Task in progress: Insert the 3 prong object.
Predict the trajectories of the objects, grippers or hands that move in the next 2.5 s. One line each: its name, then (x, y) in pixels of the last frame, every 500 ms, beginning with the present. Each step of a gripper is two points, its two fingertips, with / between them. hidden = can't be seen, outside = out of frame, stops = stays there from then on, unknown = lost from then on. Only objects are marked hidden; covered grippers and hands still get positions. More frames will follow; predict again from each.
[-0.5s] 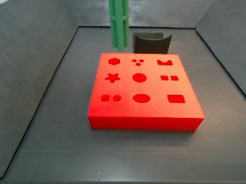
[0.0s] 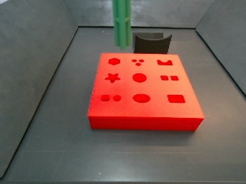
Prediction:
green three-prong peg: (122, 10) (128, 6) (133, 18) (139, 27) (141, 32) (138, 36)
robot gripper: outside outside outside (129, 11)/(150, 10) (131, 19)/(153, 18) (128, 23)/(149, 22)

